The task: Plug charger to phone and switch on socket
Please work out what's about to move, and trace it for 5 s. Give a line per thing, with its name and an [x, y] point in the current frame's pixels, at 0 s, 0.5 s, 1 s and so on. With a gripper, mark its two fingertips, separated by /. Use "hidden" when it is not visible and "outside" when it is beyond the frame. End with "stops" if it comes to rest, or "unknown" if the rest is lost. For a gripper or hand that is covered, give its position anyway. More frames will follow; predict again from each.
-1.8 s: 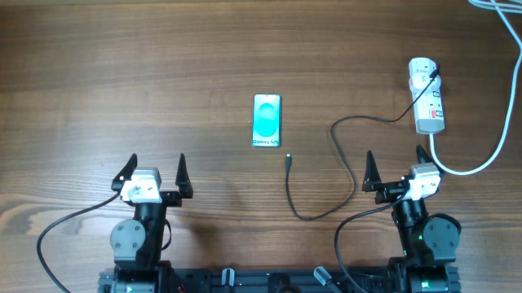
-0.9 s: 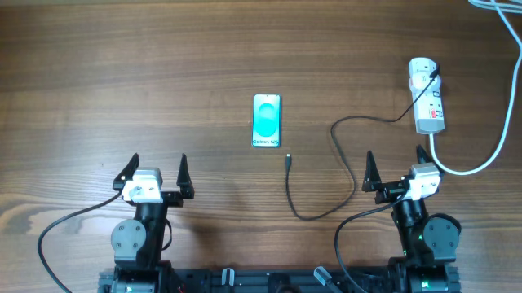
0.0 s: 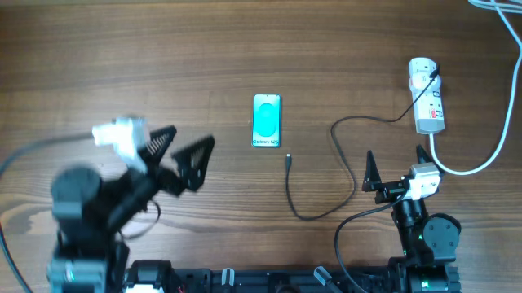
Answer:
robot's left gripper: [175, 128]/[211, 138] [221, 132]/[255, 135] [225, 121]/[267, 118] [243, 109]/[282, 106] [247, 117]/[283, 115] [251, 117]/[287, 117] [250, 116]/[286, 115] [248, 120]/[283, 120] [247, 122]/[282, 122] [251, 123]/[278, 122] [252, 124]/[276, 123]

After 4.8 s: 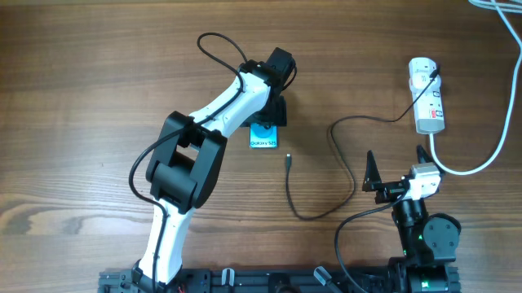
blue-screen Galaxy phone: [263, 122] [266, 105] [264, 87] [250, 67] [239, 62] [235, 60] [235, 60] [241, 64] [248, 68] [250, 71] hidden
robot's left gripper: [252, 123]/[276, 123] [249, 122]/[273, 118] [264, 92]/[273, 70] [251, 80]/[251, 49] [237, 75]/[235, 42] [237, 75]/[235, 42] [237, 75]/[235, 42] [238, 75]/[236, 43] [248, 83]/[250, 51] [250, 86]/[255, 55] [260, 92]/[266, 61]
robot's right gripper: [370, 152]/[416, 146] [370, 152]/[416, 146] [370, 152]/[416, 146] [370, 152]/[416, 146] [370, 152]/[416, 146] [370, 152]/[416, 146] [370, 152]/[416, 146] [346, 186]/[373, 150] [340, 130]/[350, 94] [251, 131]/[297, 121] [242, 86]/[294, 83]

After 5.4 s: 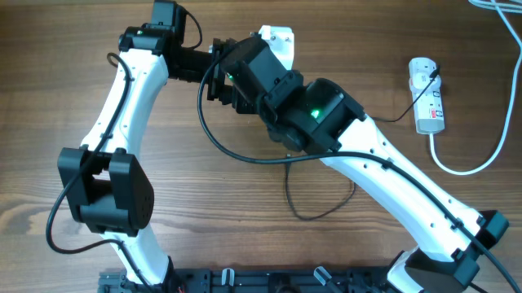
robot's left gripper: [261, 91]/[266, 60] [261, 91]/[266, 60] [261, 91]/[266, 60] [261, 91]/[266, 60] [260, 98]/[267, 50] [261, 94]/[267, 54] [262, 86]/[265, 63] [263, 79]/[264, 68] [262, 72]/[262, 71] [261, 72]/[261, 72] [241, 74]/[241, 74]
robot's right gripper: [242, 78]/[273, 79] [255, 77]/[273, 77] [260, 77]/[268, 77] [261, 76]/[265, 76] [259, 70]/[261, 70] [266, 66]/[267, 67] [274, 67]/[274, 69] [272, 70]/[273, 72] [271, 70]/[271, 72] [283, 56]/[302, 103] [292, 125]/[344, 133]

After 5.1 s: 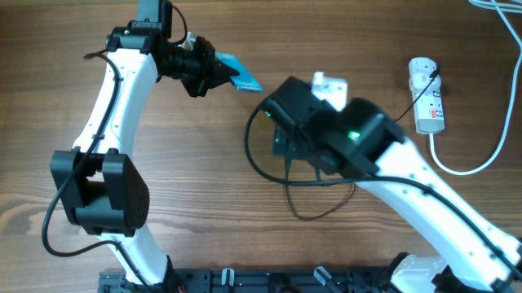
blue-screen Galaxy phone: [234, 71] [215, 82] [208, 84] [207, 85] [207, 85] [207, 85] [207, 85] [207, 84] [212, 78] [239, 48] [249, 64]
robot's left gripper: [237, 76]/[237, 76] [213, 91]/[213, 90] [210, 92]/[211, 91] [210, 92]/[211, 91] [210, 92]/[210, 92] [210, 92]/[210, 92] [210, 92]/[211, 91] [210, 92]/[211, 92] [216, 85]/[217, 84] [239, 51]/[239, 51] [248, 74]/[249, 74]
robot's right gripper: [288, 134]/[339, 139] [273, 166]/[304, 167] [279, 159]/[304, 162] [282, 165]/[297, 167] [284, 166]/[293, 167] [286, 168]/[294, 169] [285, 171]/[292, 171] [289, 171]/[292, 171] [288, 173]/[288, 173] [282, 164]/[283, 164] [265, 159]/[266, 159]

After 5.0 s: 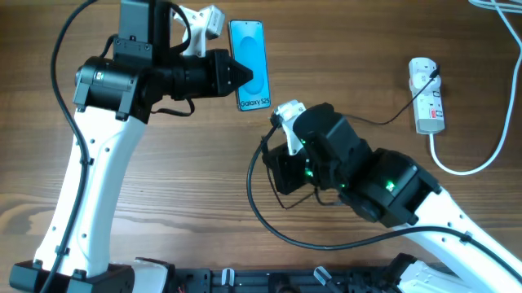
blue-screen Galaxy phone: [250, 65] [253, 67] [256, 69] [258, 71] [259, 71] [259, 71] [259, 70] [259, 69] [259, 68] stops
robot's left gripper: [249, 75]/[249, 75] [256, 83]/[256, 82] [256, 83]/[256, 83] [256, 81]/[257, 81] [256, 81]/[257, 81] [258, 82]/[258, 82] [257, 79]/[257, 79] stops
robot's right gripper: [265, 158]/[266, 158] [261, 152]/[261, 152] [260, 147]/[260, 146] [259, 142]/[259, 142] [260, 140]/[260, 140] [260, 140]/[260, 140] [260, 141]/[260, 141] [259, 139]/[259, 139] [260, 137]/[261, 137] [260, 135]/[260, 135] [259, 131]/[259, 130]

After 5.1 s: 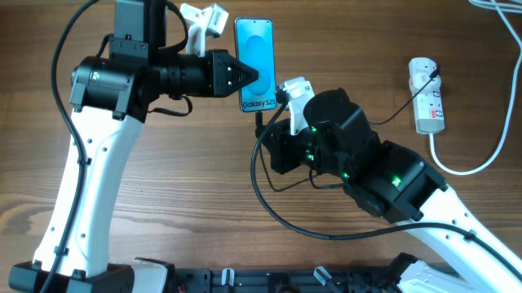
blue-screen Galaxy phone: [255, 64] [253, 73] [254, 93] [259, 109] [259, 117] [258, 122] [257, 127] [254, 130] stops
black charger cable: [329, 142] [329, 143] [328, 146] [329, 149] [329, 152] stops
robot's left gripper: [255, 76]/[255, 76] [247, 80]/[248, 80] [253, 101]/[253, 101] [258, 115]/[258, 115] [258, 126]/[258, 126] [258, 129]/[259, 129] [252, 137]/[258, 135] [235, 139]/[256, 136] [196, 107]/[234, 97] [188, 99]/[228, 87] [188, 99]/[228, 87]
robot's right gripper: [258, 130]/[259, 130] [253, 151]/[287, 138] [254, 168]/[294, 158] [248, 169]/[288, 163] [247, 169]/[287, 163] [247, 168]/[287, 162] [247, 169]/[288, 163] [258, 173]/[300, 168] [310, 138]/[353, 146] [462, 69]/[498, 100] [449, 87]/[484, 110]

